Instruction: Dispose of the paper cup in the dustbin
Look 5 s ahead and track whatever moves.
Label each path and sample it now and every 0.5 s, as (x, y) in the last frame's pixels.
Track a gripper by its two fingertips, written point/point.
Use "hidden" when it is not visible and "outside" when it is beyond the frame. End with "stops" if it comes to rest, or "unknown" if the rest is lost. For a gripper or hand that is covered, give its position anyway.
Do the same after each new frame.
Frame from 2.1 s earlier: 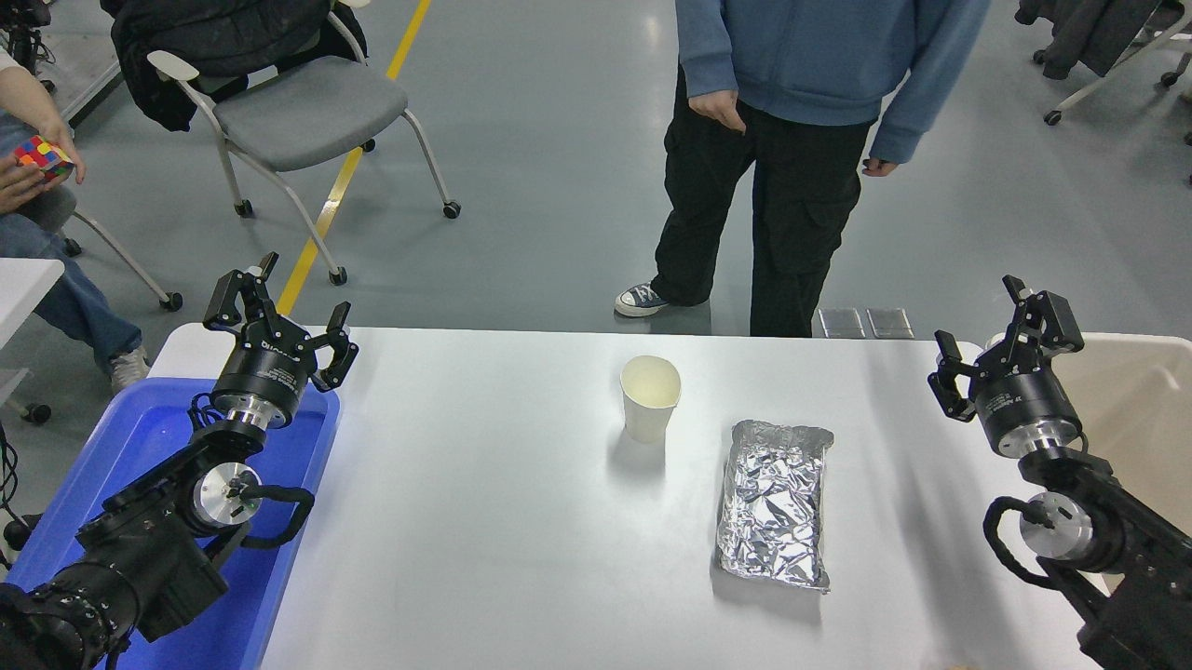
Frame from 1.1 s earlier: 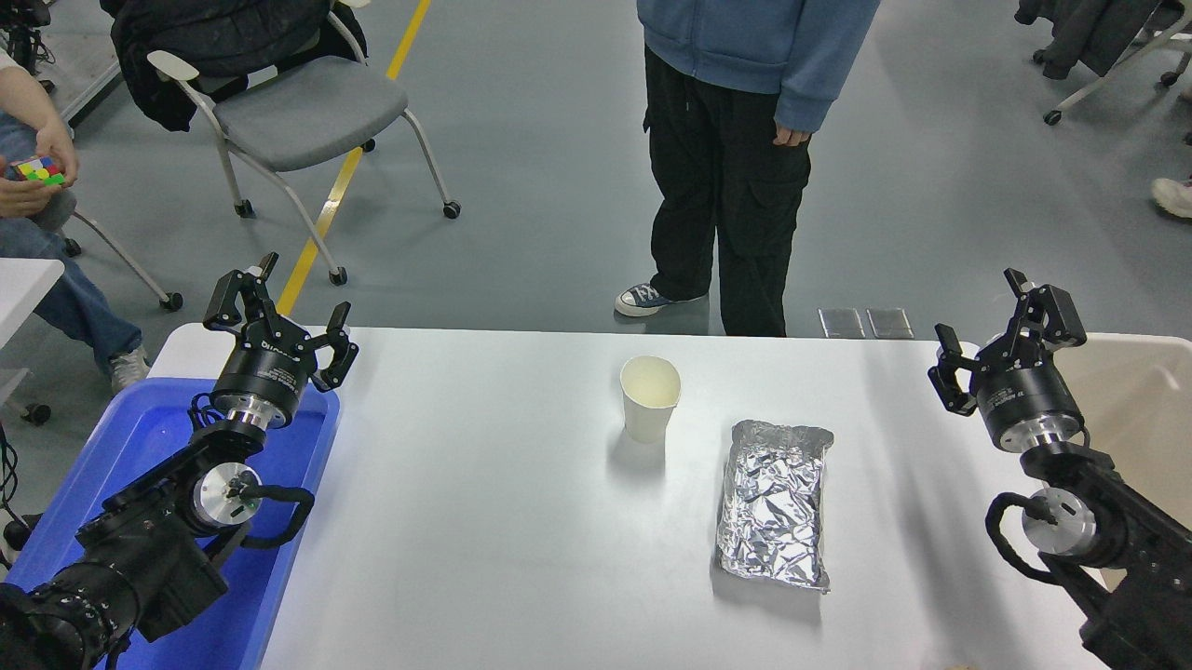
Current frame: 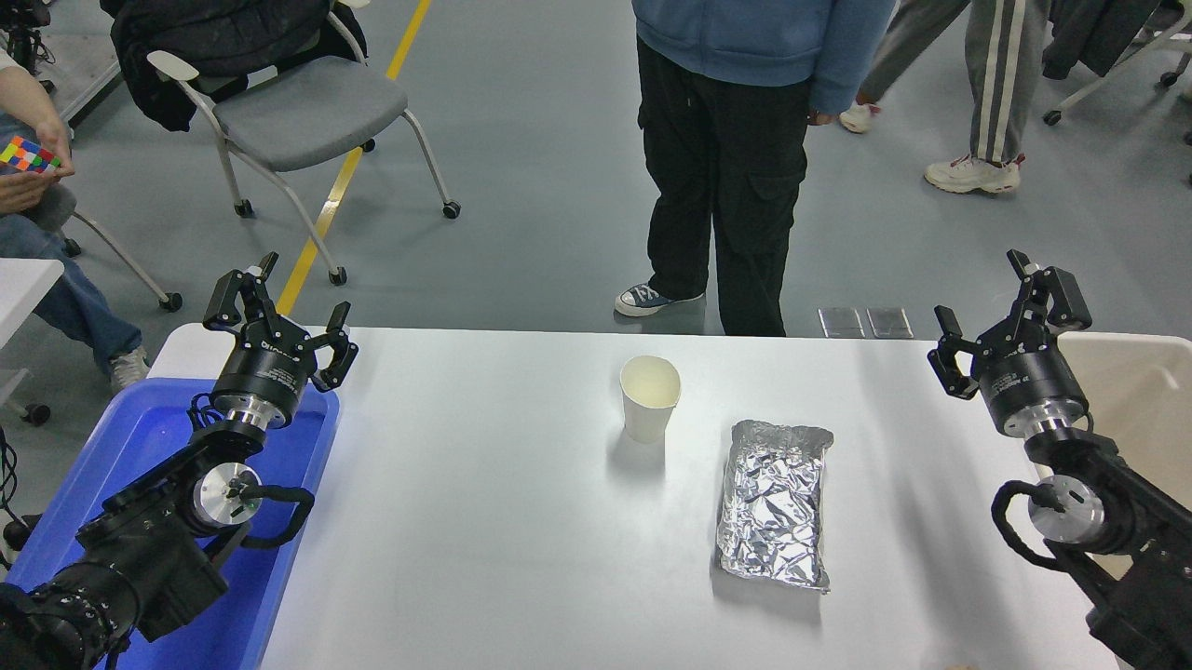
white paper cup: (650, 396) (650, 396) (650, 396) (650, 396) (650, 396) (650, 396) (651, 397) (658, 399) (661, 400) (658, 399) (637, 365)
right gripper: (941, 309)/(1013, 253) (896, 311)/(941, 242) (803, 311)/(775, 258) (710, 336)/(698, 326) (674, 369)/(672, 357) (685, 361)/(683, 348) (658, 399)/(659, 390) (656, 405)/(659, 397) (670, 407)/(668, 397) (678, 401)/(676, 392) (659, 365)/(656, 356)

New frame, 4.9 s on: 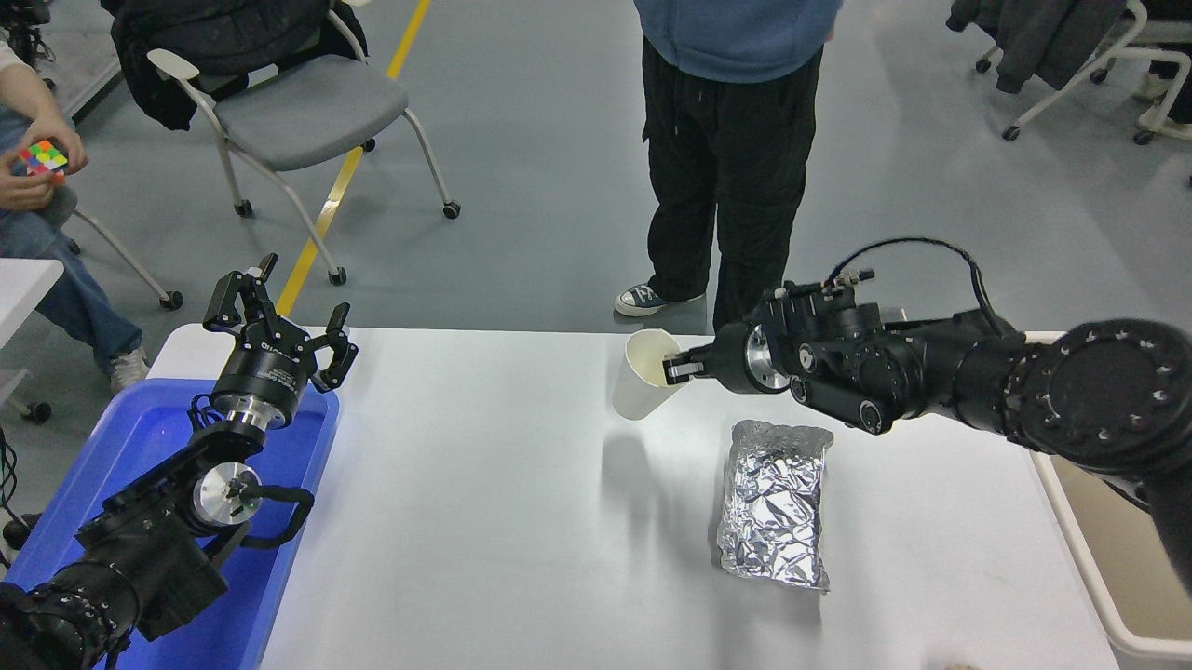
white paper cup: (644, 372) (608, 337) (620, 300) (693, 281) (831, 286) (1017, 339) (1125, 394) (1177, 442) (1177, 487) (1175, 493) hidden
right gripper: (667, 374)/(665, 365) (626, 328)/(621, 319) (644, 288)/(637, 276) (718, 268)/(711, 257) (859, 275)/(856, 264) (1051, 338)/(1055, 326) (1149, 389)/(1155, 378) outside outside (1188, 506)/(1190, 500) (1187, 496)/(1190, 487)

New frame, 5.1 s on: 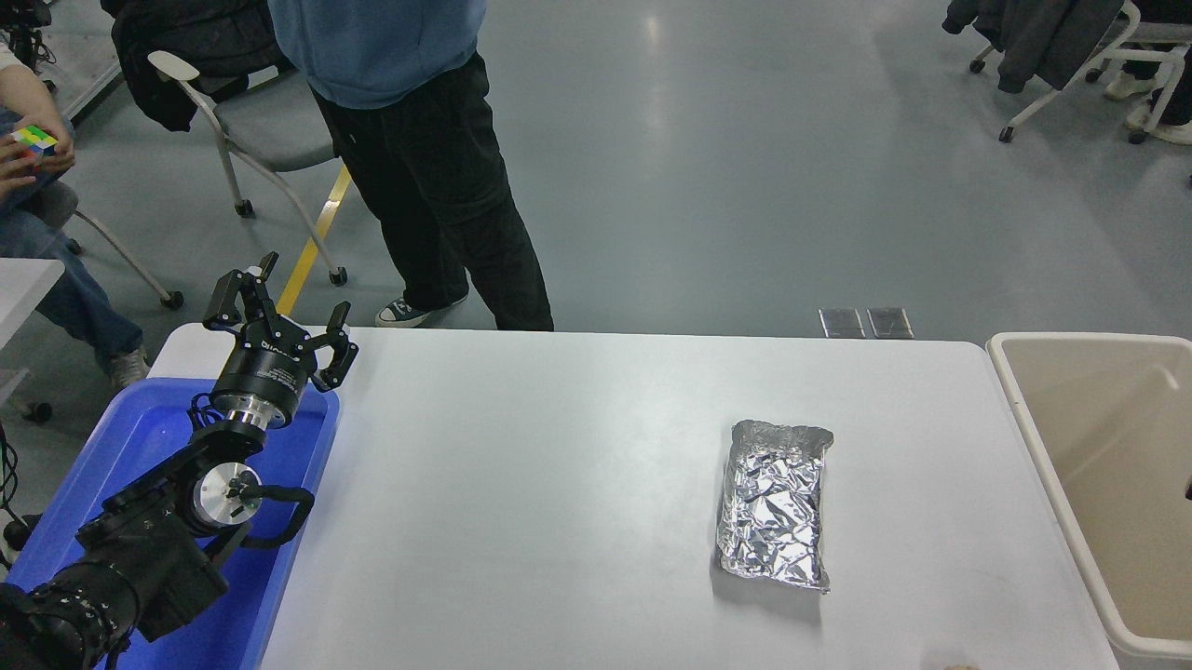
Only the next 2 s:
right gripper: (1186, 493)/(1190, 484) outside outside (1099, 397)/(1118, 326) (973, 336)/(1035, 278)

